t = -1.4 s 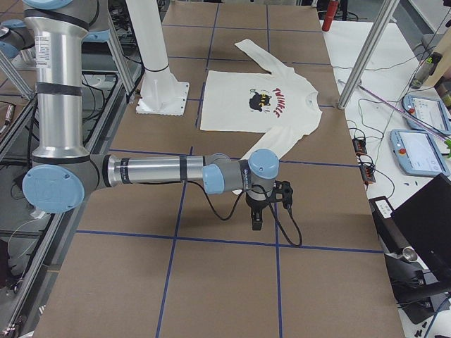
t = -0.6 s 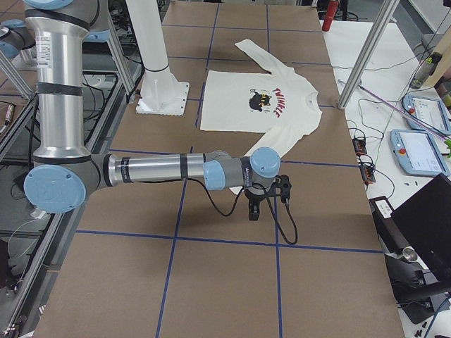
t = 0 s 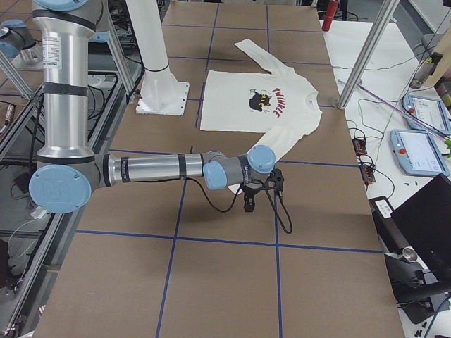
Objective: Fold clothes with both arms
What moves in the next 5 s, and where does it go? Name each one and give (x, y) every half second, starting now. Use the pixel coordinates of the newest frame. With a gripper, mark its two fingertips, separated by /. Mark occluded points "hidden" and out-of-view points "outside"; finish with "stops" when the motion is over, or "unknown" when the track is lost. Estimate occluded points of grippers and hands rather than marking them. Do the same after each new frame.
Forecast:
robot's right gripper: (243, 182)/(242, 201) (237, 185)/(235, 202) (237, 187)/(234, 199) (237, 185)/(234, 193) (238, 178)/(238, 178) (251, 142)/(251, 142) (271, 88)/(270, 88) (280, 65)/(280, 65) (277, 61)/(277, 62) (276, 63)/(276, 64) (277, 59)/(274, 66)

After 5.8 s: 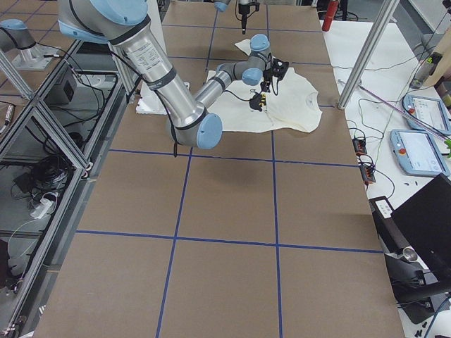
robot's left gripper: (245, 31)/(244, 35) (247, 34)/(246, 39) (248, 37)/(248, 41) (247, 39)/(247, 43) (247, 41)/(247, 43) (246, 42)/(246, 43) (247, 43)/(247, 43) (262, 53)/(262, 53) (274, 69)/(274, 69) (255, 101)/(255, 101) (255, 111)/(255, 111)
robot's right gripper: (276, 77)/(269, 91) (275, 81)/(268, 95) (275, 81)/(268, 95) (272, 84)/(265, 99) (271, 85)/(265, 100) (271, 86)/(265, 100) (272, 88)/(265, 103) (272, 94)/(266, 111) (274, 103)/(268, 120) (277, 107)/(271, 125) (277, 119)/(272, 137)

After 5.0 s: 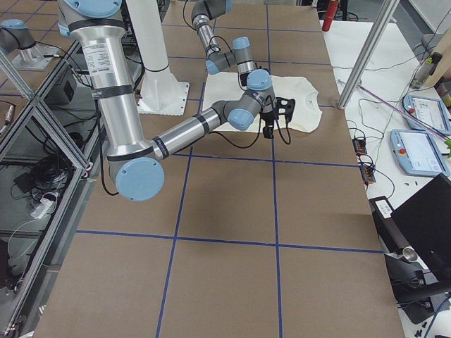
robot's left gripper: (255, 111)/(255, 111) (255, 109)/(256, 109) (255, 88)/(256, 88) (256, 80)/(256, 81) (257, 79)/(257, 80) (257, 79)/(257, 80) (257, 79)/(257, 80) (257, 78)/(257, 79) (246, 72)/(248, 74) (224, 68)/(226, 72) (212, 69)/(214, 73)
robot's right gripper: (277, 120)/(272, 137) (273, 121)/(267, 138) (243, 114)/(235, 128) (213, 112)/(204, 124) (202, 119)/(194, 128) (202, 123)/(195, 131) (204, 126)/(198, 132) (202, 129)/(201, 129) (203, 124)/(203, 124) stops

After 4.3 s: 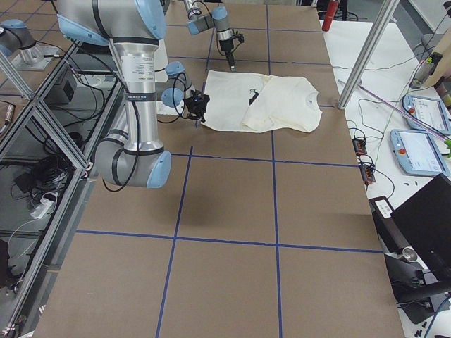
white long-sleeve printed shirt: (259, 102) (259, 102) (259, 102) (259, 102) (259, 102) (259, 102) (257, 102) (245, 103) (245, 104) (252, 104) (261, 105)
robot's left gripper: (232, 69)/(233, 72) (216, 68)/(218, 72) (208, 70)/(210, 74) (208, 71)/(210, 74) (208, 71)/(210, 74) (209, 73)/(209, 73) (207, 71)/(207, 71) (201, 62)/(201, 62) (194, 56)/(195, 56) (223, 60)/(223, 60) (252, 60)/(252, 60)
robot's right gripper: (204, 122)/(204, 122) (204, 122)/(204, 122) (204, 122)/(204, 122) (204, 123)/(204, 123) (204, 123)/(204, 123) (204, 124)/(204, 124) (204, 124)/(204, 124) (188, 119)/(188, 119) (185, 112)/(185, 112) (222, 106)/(222, 106) (265, 115)/(265, 115)

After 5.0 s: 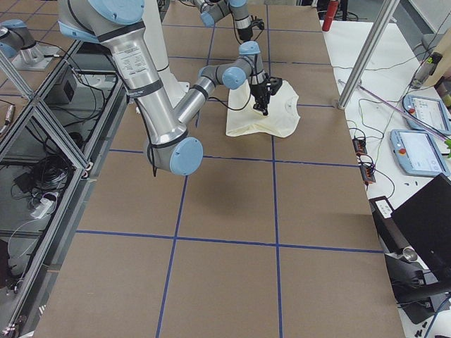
robot's left gripper: (252, 60)/(252, 60) (270, 69)/(270, 69) (278, 75)/(279, 75) (283, 73)/(283, 73) (285, 70)/(286, 71) (286, 68)/(288, 70) (283, 65)/(285, 67) stops
robot's right gripper: (266, 115)/(266, 115) (293, 123)/(293, 123) (294, 137)/(294, 137) (292, 140)/(292, 140) (293, 138)/(293, 138) (291, 128)/(289, 132) (263, 124)/(258, 132) (249, 127)/(244, 135) (247, 131)/(242, 138) (244, 133)/(244, 133) (239, 127)/(239, 127)

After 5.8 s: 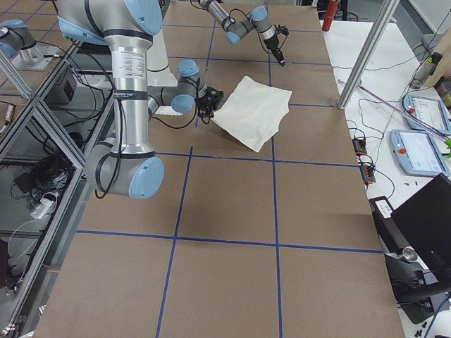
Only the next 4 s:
white long-sleeve printed shirt: (252, 113) (240, 116) (229, 119) (223, 120) (223, 120) (225, 119) (236, 113) (246, 107) (254, 102)
robot's left gripper: (282, 64)/(284, 66) (281, 63)/(282, 65) (256, 65)/(259, 66) (233, 80)/(236, 82) (231, 83)/(233, 85) (236, 84)/(236, 84) (259, 77)/(259, 78) (291, 78)/(292, 78) (289, 74)/(292, 75)
robot's right gripper: (208, 117)/(208, 117) (180, 119)/(180, 119) (179, 106)/(175, 114) (198, 101)/(190, 116) (201, 104)/(192, 119) (201, 106)/(192, 121) (201, 106)/(193, 121) (203, 105)/(194, 120) (210, 104)/(202, 117)

